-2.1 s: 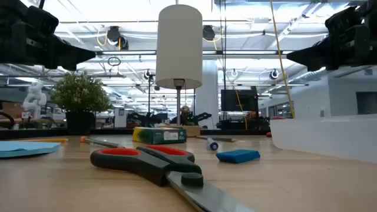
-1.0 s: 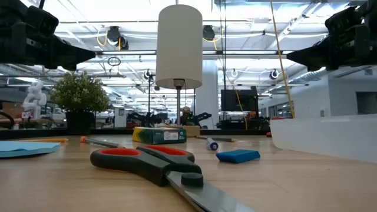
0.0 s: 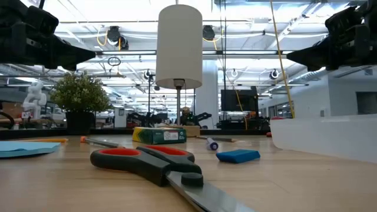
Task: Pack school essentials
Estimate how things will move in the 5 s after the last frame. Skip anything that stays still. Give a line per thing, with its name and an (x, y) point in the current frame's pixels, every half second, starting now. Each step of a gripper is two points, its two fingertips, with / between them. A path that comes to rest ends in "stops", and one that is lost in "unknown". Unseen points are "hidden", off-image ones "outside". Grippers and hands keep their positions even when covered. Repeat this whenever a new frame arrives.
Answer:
robot's left gripper: (94, 54)/(94, 54) (94, 54)/(94, 54) (94, 54)/(94, 54) (94, 54)/(94, 54) (94, 54)/(94, 54) (94, 52)/(93, 51) (90, 13)/(89, 12) outside (107, 15)/(106, 14) (111, 22)/(111, 22) (111, 22)/(111, 21)
robot's right gripper: (289, 63)/(289, 63) (289, 63)/(289, 63) (289, 54)/(289, 54) (286, 23)/(286, 23) outside (256, 7)/(256, 7) (249, 18)/(249, 18) (245, 32)/(245, 32) (226, 64)/(226, 64) (215, 109)/(220, 109) (211, 127)/(217, 125)

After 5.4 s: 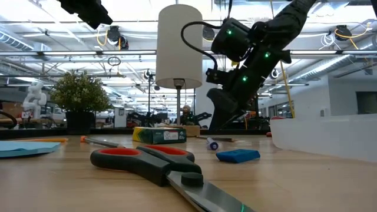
dark wooden pencil: (216, 139) (216, 139) (214, 138) (219, 124) (231, 131) (227, 136) (224, 139) (224, 139) (224, 138) (223, 132) (223, 112)
robot's right gripper: (211, 128)/(218, 126) (215, 137)/(221, 135) (221, 139)/(221, 138) (218, 116)/(218, 116) (226, 106)/(226, 106) (228, 124)/(230, 123) (215, 136)/(217, 133) (215, 140)/(216, 139) (215, 138)/(216, 137) (213, 130)/(214, 130) (209, 107)/(210, 107)

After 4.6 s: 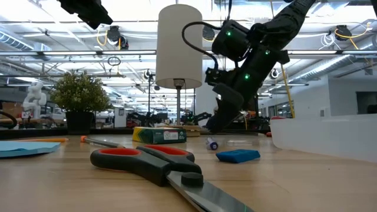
dark wooden pencil: (223, 131) (223, 107) (248, 95) (286, 91) (328, 88) (343, 106) hidden hidden hidden hidden hidden
robot's left gripper: (111, 22)/(111, 21) (111, 22)/(111, 21) (112, 22)/(111, 21) (113, 21)/(112, 20) (114, 19)/(113, 19) (118, 12)/(118, 11) (122, 8)/(122, 8) (124, 6)/(123, 5) (133, 22)/(133, 22) (146, 62)/(145, 62) (175, 56)/(168, 54)
robot's right gripper: (213, 129)/(214, 129) (210, 101)/(211, 102) (230, 92)/(230, 93) (269, 78)/(270, 80) (332, 81)/(333, 83) (347, 111)/(349, 112) (343, 140)/(345, 141) (334, 139)/(347, 146) (293, 80)/(299, 90) (265, 79)/(268, 84) (266, 65)/(266, 68)

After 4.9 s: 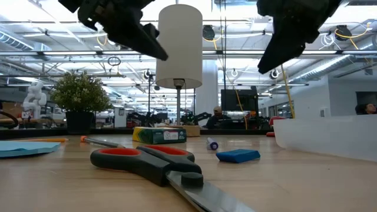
purple mechanical pencil: (211, 144) (211, 144) (211, 144) (211, 144) (211, 144) (218, 143) (220, 143) (219, 142) (219, 142) (215, 119) (204, 47)
green and yellow crayon box: (159, 135) (159, 135) (159, 135) (159, 135) (159, 135) (159, 135) (159, 135) (158, 135) (158, 135) (147, 135) (147, 135)
robot's left gripper: (168, 58)/(161, 55) (194, 84)/(183, 86) (215, 128)/(202, 135) (218, 134)/(205, 140) (208, 148)/(200, 152) (206, 149)/(200, 151) (206, 149)/(201, 151) (209, 147)/(199, 153) (202, 151)/(199, 152) (206, 118)/(203, 119) (196, 50)/(194, 49)
robot's right gripper: (260, 66)/(261, 69) (279, 58)/(278, 60) (286, 55)/(285, 57) (286, 55)/(285, 57) (286, 55)/(285, 57) (286, 55)/(285, 57) (284, 53)/(283, 56) (284, 53)/(283, 55) (283, 52)/(282, 55) (286, 54)/(285, 57) (273, 60)/(273, 61)

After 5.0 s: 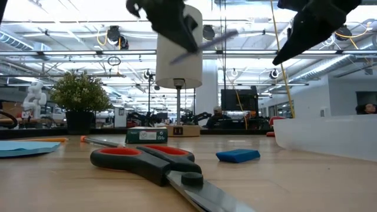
purple mechanical pencil: (204, 47) (212, 33) (219, 20) (223, 14) (224, 14) (226, 14) (242, 13) (290, 29) (346, 57) (350, 84) hidden
robot's left gripper: (196, 50)/(194, 49) (221, 8)/(219, 6) outside outside outside (233, 1)/outside (214, 28)/(210, 17) (183, 38)/(176, 30) (169, 48)/(159, 39) (150, 51)/(137, 41) (138, 57)/(121, 49)
robot's right gripper: (273, 60)/(273, 61) (251, 35)/(248, 38) outside/(250, 0) outside outside outside outside (274, 2)/(273, 8) (332, 62)/(332, 68) (332, 89)/(334, 95) (342, 103)/(344, 113)

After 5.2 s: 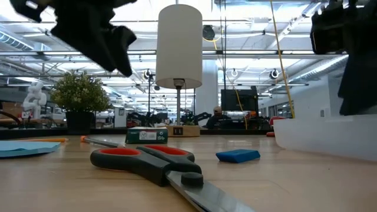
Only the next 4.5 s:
mechanical pencil with orange cap: (102, 143) (102, 143) (102, 143) (102, 143) (100, 142) (100, 136) (118, 109) (148, 80) (155, 79) (155, 80)
robot's left gripper: (129, 76)/(112, 72) (110, 106)/(88, 109) (108, 121)/(88, 125) (102, 144)/(84, 149) (92, 148)/(88, 149) (90, 145)/(87, 145) (110, 112)/(107, 112) (141, 82)/(140, 83) (147, 85)/(145, 86) (147, 85)/(146, 85)
robot's right gripper: (341, 92)/(343, 109) (309, 24)/(304, 45) (299, 10)/(290, 27) (299, 11)/(291, 27) (299, 11)/(291, 27) (282, 14)/(280, 28) (238, 33)/(240, 43) (205, 44)/(209, 50) (185, 65)/(190, 67) (190, 71)/(191, 72)

